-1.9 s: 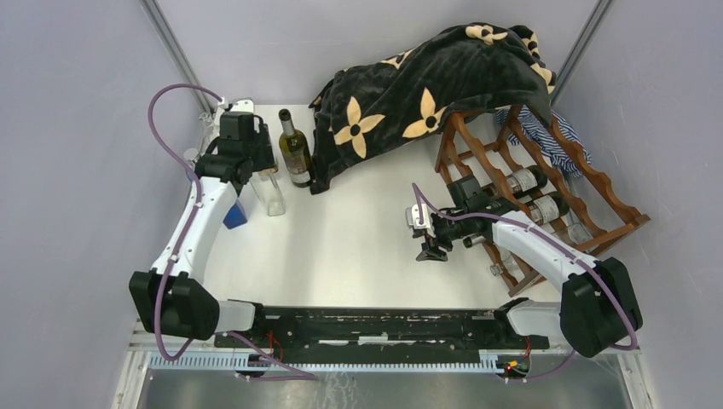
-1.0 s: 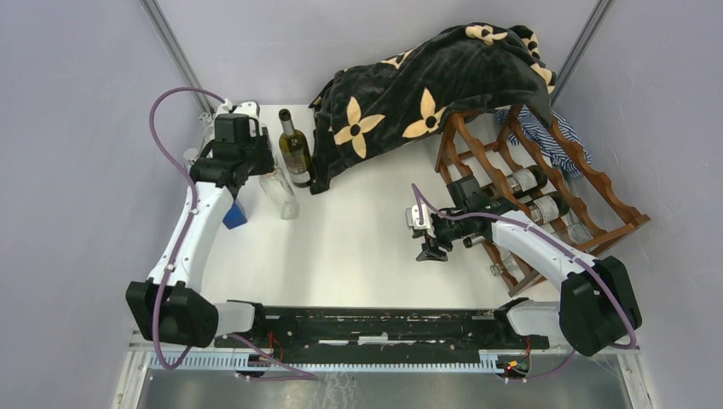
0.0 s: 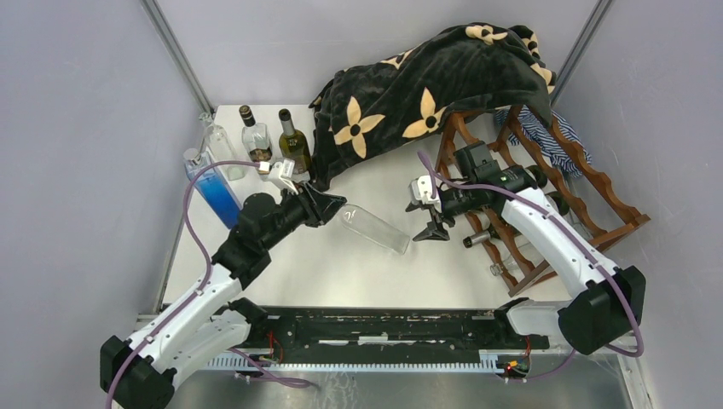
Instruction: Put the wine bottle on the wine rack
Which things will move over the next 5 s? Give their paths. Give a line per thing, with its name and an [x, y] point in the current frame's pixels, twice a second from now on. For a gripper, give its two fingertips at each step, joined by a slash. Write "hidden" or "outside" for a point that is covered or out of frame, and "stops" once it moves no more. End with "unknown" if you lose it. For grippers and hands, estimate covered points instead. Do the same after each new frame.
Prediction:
clear glass bottle: [369, 226] [377, 223] [384, 228] [387, 227] [387, 231] [388, 239] [391, 246] [394, 246] [397, 245] [398, 242] [399, 239]
robot's left gripper: [337, 197]/[344, 197] [347, 199]/[353, 198] [353, 204]/[359, 201] [356, 204]/[363, 202] [355, 205]/[367, 200] [329, 212]/[356, 211] [331, 222]/[359, 232] [348, 232]/[367, 255] [364, 245]/[374, 264] [372, 251]/[378, 265] [374, 252]/[380, 264]
robot's right gripper: [413, 238]/[406, 211] [410, 240]/[408, 212] [403, 242]/[403, 215] [402, 247]/[403, 222] [404, 247]/[405, 226] [415, 250]/[414, 228] [420, 253]/[416, 232] [425, 256]/[417, 235] [424, 246]/[414, 225] [421, 243]/[411, 221] [422, 240]/[413, 218]

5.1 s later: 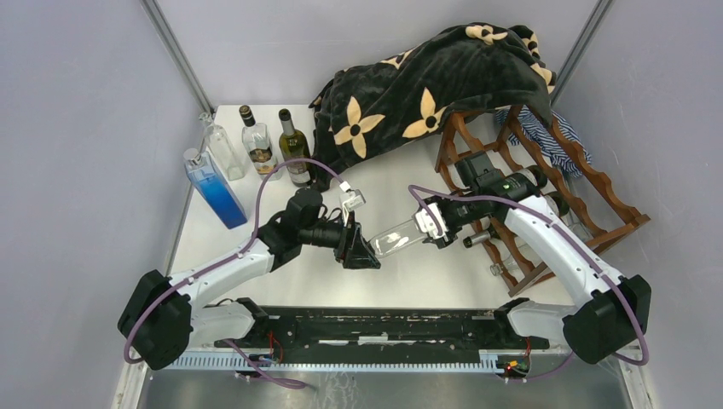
clear glass bottle: [399, 238] [398, 234] [402, 234] [401, 235] [403, 230] [411, 216] [418, 202] [422, 197] [424, 195] [428, 188] [439, 184]
robot's left gripper: [374, 254]/[380, 265] [372, 251]/[376, 258] [369, 249]/[372, 255] [371, 254]/[372, 257] [369, 259]/[371, 261] [371, 251]/[374, 252] [393, 226]/[398, 226] [397, 222]/[402, 223] [401, 216]/[405, 217] [403, 208]/[408, 209] [416, 202]/[420, 203]
robot's right gripper: [422, 239]/[413, 217] [423, 236]/[414, 213] [423, 238]/[415, 215] [423, 236]/[415, 214] [423, 242]/[414, 206] [420, 217]/[415, 178] [427, 209]/[426, 170] [428, 205]/[428, 165] [429, 204]/[430, 165] [432, 197]/[436, 158] [449, 171]/[468, 137]

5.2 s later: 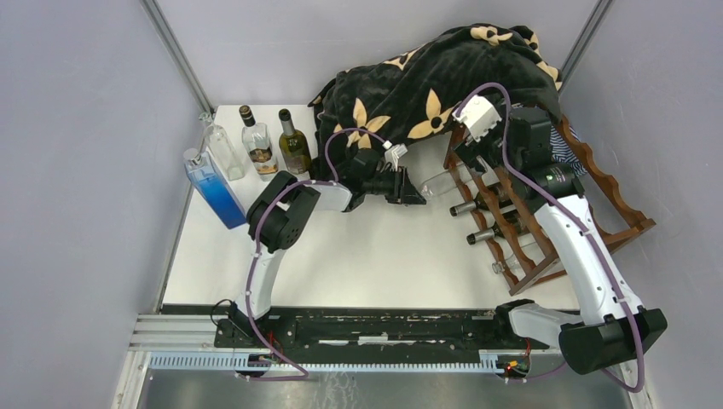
clear glass bottle: [445, 183] [450, 176] [452, 178] [457, 181] [459, 179] stops
wooden wine rack: [537, 198] [537, 198] [537, 198] [531, 197] [519, 198] [514, 198] stops
black flower-patterned blanket: [434, 97] [434, 97] [434, 97] [429, 97] [416, 97] [411, 97] stops
robot's left gripper: [422, 201]/[426, 202] [427, 195]/[431, 195] [430, 197]/[434, 198] [435, 200]/[439, 201] [435, 196]/[439, 196] [438, 190]/[443, 189] [442, 190]/[446, 189] [437, 193]/[447, 191] [428, 191]/[443, 189] [436, 185]/[440, 185] [429, 186]/[438, 185]
robot's right gripper: [472, 151]/[502, 124] [480, 151]/[497, 139] [476, 151]/[483, 147] [469, 154]/[475, 150] [453, 160]/[459, 155] [446, 163]/[452, 158] stops

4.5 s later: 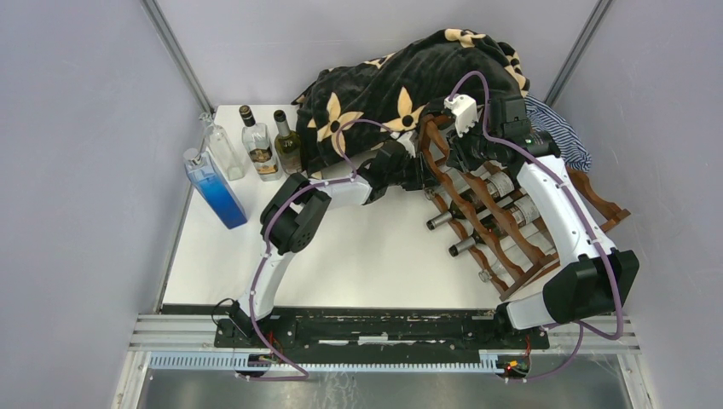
blue square bottle: [216, 190] [216, 190] [216, 190] [216, 190] [216, 190] [216, 190] [216, 190] [216, 190] [216, 190] [216, 190] [237, 191]
robot's left gripper: [436, 185]/[440, 184] [428, 186]/[438, 186] [421, 181]/[432, 181] [408, 177]/[420, 179] [376, 158]/[394, 166] [308, 148]/[344, 155] [225, 139]/[266, 134] [158, 166]/[195, 148] [182, 173]/[215, 157] [194, 177]/[217, 167] [214, 180]/[236, 171]
robot's right gripper: [446, 163]/[452, 157] [446, 163]/[452, 158] [440, 170]/[452, 156] [437, 159]/[452, 139] [431, 167]/[446, 134] [424, 190]/[432, 152] [405, 196]/[409, 157] [391, 222]/[392, 185] [388, 237]/[387, 201] [388, 241]/[387, 206] [388, 242]/[386, 207]

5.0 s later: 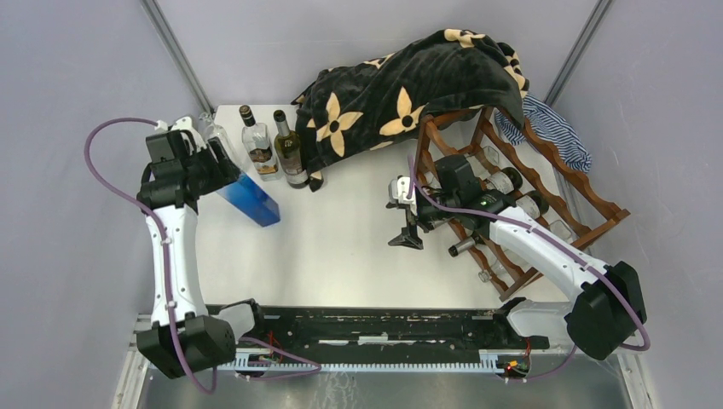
blue square bottle: [239, 191] [301, 204] [336, 207] [362, 209] [373, 210] [378, 215] [379, 235] [376, 248] stops
robot's left gripper: [217, 180]/[239, 171] [268, 192]/[283, 185] [316, 198]/[330, 194] [335, 197]/[348, 194] [341, 194]/[353, 189] [340, 201]/[356, 193] [304, 201]/[331, 205] [338, 232]/[356, 236] [354, 251]/[363, 252] [362, 259]/[369, 259] [363, 259]/[369, 258]
robot's right gripper: [389, 243]/[386, 208] [393, 245]/[388, 209] [389, 240]/[388, 205] [383, 239]/[385, 206] [387, 240]/[390, 208] [396, 238]/[397, 214] [406, 247]/[402, 223] [410, 249]/[399, 226] [408, 240]/[396, 218] [408, 236]/[396, 214] [410, 240]/[394, 207]

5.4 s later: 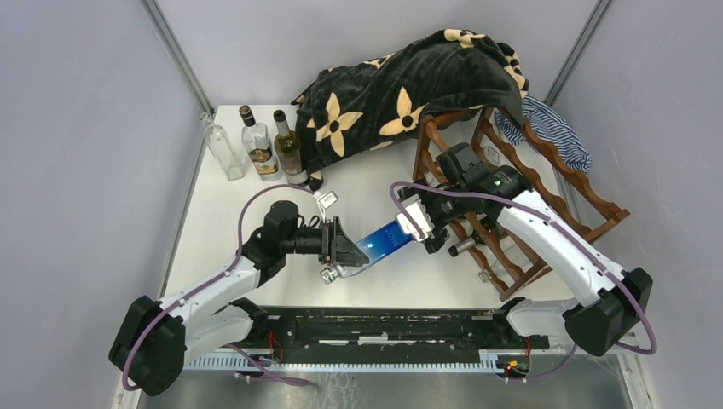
blue square bottle: [380, 245] [387, 235] [395, 220] [402, 204] [398, 188] [400, 181] [408, 174] [420, 167] [432, 161] [443, 155] [449, 150]
robot's left gripper: [363, 262]/[368, 260] [363, 263]/[370, 259] [374, 236]/[381, 235] [381, 224]/[389, 223] [374, 209]/[381, 207] [380, 203]/[385, 198] [390, 197]/[393, 191] [401, 187]/[408, 183] [410, 179]/[419, 180] [419, 171]/[431, 176] [425, 166]/[437, 174]
robot's right gripper: [414, 238]/[397, 204] [415, 206]/[408, 164] [424, 166]/[436, 126] [432, 159]/[447, 121] [434, 159]/[450, 121] [436, 159]/[453, 122] [445, 162]/[466, 130] [448, 163]/[470, 133] stops

